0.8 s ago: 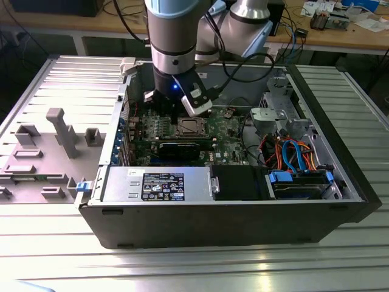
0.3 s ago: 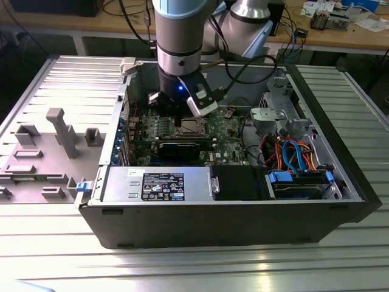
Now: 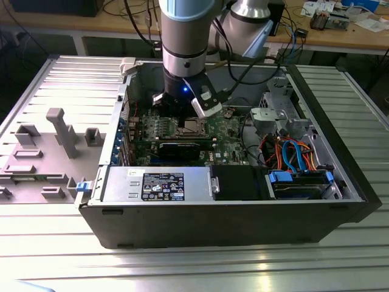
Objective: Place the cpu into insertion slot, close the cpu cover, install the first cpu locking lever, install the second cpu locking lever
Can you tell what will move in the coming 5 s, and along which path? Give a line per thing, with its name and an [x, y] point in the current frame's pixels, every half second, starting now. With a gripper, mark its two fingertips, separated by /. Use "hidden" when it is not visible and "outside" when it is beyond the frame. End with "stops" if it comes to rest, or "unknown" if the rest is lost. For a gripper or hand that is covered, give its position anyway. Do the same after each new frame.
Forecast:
metal cpu locking lever: [179, 120] [179, 122] [177, 123] [176, 125] stops
gripper: [183, 125]/[183, 125] [183, 126]/[183, 126] [179, 128]/[179, 128] [178, 131]/[178, 131] [177, 133]/[176, 133] [176, 135]/[176, 136] [176, 136]/[176, 136] [175, 136]/[175, 136] [175, 137]/[175, 137] [175, 133]/[175, 133] [178, 133]/[178, 133]

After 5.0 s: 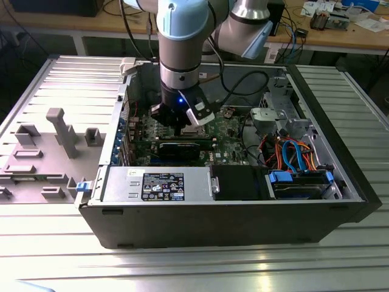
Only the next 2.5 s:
gripper: [178, 133]/[178, 133] [179, 132]/[179, 132] [181, 128]/[181, 128] [181, 127]/[181, 127] [182, 120]/[181, 120] [182, 114]/[182, 114]

